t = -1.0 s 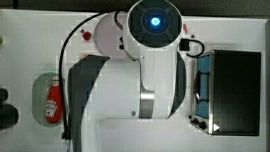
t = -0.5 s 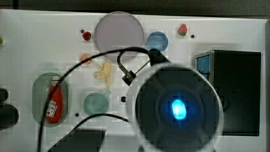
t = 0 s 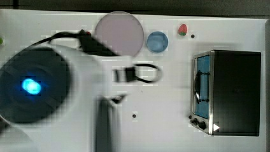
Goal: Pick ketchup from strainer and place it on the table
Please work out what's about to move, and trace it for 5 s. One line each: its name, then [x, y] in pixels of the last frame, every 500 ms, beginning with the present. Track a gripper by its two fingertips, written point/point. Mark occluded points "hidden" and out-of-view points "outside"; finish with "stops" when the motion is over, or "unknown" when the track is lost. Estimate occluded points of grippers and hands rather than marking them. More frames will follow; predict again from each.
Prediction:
red ketchup bottle: hidden [54, 101] [54, 101] [54, 101] [54, 101] [54, 101] [52, 101] [49, 100] [46, 100] [67, 79] [105, 60]
gripper: [111, 90]/[85, 72] [67, 103]/[42, 96] [39, 109]/[15, 108] [53, 111]/[32, 112] [58, 114]/[38, 114] [62, 111]/[43, 111] [58, 107]/[45, 106] [58, 113]/[45, 111] [47, 111]/[32, 108] [63, 93]/[47, 90] [106, 71]/[90, 64]

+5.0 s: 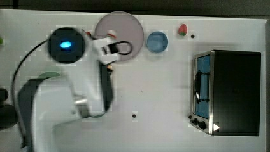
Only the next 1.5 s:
gripper: [102, 72]/[87, 65] [145, 71]/[130, 62] [155, 87]/[143, 79] [153, 91]/[141, 84]

